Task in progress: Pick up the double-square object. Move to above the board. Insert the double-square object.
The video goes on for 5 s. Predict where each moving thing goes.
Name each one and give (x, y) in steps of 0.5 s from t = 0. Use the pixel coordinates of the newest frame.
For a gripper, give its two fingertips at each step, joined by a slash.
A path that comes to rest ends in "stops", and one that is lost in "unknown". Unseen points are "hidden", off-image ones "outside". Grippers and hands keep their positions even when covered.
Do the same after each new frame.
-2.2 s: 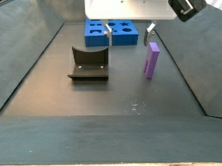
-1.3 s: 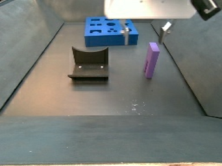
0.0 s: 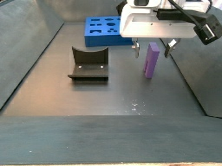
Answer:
purple double-square peg: (151, 60) (151, 60) (151, 60) (151, 59) (152, 51) (155, 34) (158, 16) (159, 3) (153, 1) hidden hidden
gripper: (138, 57)/(164, 57) (145, 57)/(156, 57) (145, 58)/(157, 58) (145, 56)/(156, 56) (146, 47)/(159, 48) (148, 28)/(163, 28) (151, 3)/(169, 4) outside outside outside outside

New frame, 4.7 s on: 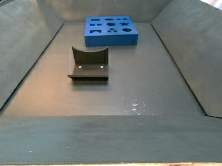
purple double-square peg: hidden hidden hidden hidden hidden hidden hidden (113, 0) (109, 2) (105, 3) (100, 5)
gripper: outside outside outside outside outside outside outside outside outside outside outside/(98, 1)

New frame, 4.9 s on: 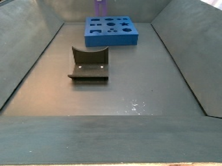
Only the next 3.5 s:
purple double-square peg: (101, 4) (100, 5) (97, 8) (96, 9) (94, 10) (94, 12) (95, 13) (96, 17)
gripper: outside/(99, 0) outside/(98, 1) (96, 3)/(96, 5) (92, 4)/(92, 7) (92, 5)/(92, 8) (93, 8)/(93, 10) (94, 8)/(94, 11) (95, 12)/(95, 15)

